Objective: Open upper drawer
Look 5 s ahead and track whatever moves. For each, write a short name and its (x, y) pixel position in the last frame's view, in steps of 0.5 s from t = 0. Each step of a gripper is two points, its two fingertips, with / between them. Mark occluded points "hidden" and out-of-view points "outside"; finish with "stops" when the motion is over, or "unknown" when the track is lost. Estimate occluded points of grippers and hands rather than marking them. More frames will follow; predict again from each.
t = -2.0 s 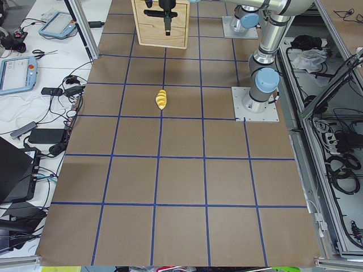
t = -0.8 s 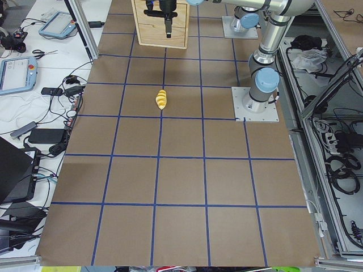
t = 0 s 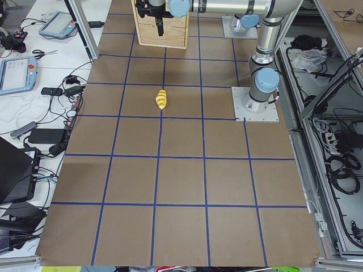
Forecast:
robot's left gripper: (160, 35)/(157, 21) (158, 30)/(154, 16) (160, 27)/(157, 14) (161, 28)/(158, 15) (161, 29)/(159, 15) (160, 28)/(160, 15) (160, 29)/(160, 16) (160, 31)/(159, 17) (159, 31)/(159, 18) stops

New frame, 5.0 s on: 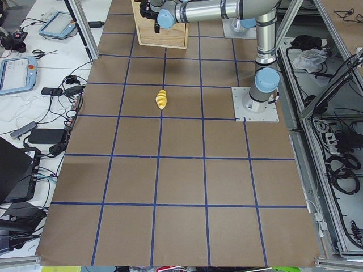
wooden drawer with black handle: (161, 14) (160, 16) (160, 18) (159, 19) (159, 21) (159, 23) stops
robot's left gripper: (158, 33)/(159, 20) (157, 37)/(159, 24) (156, 41)/(158, 28) (156, 44)/(157, 31) (156, 45)/(158, 32) (157, 48)/(158, 35) (156, 51)/(157, 38) (157, 51)/(158, 38) (161, 41)/(161, 28) (167, 37)/(169, 26) (168, 37)/(170, 26)

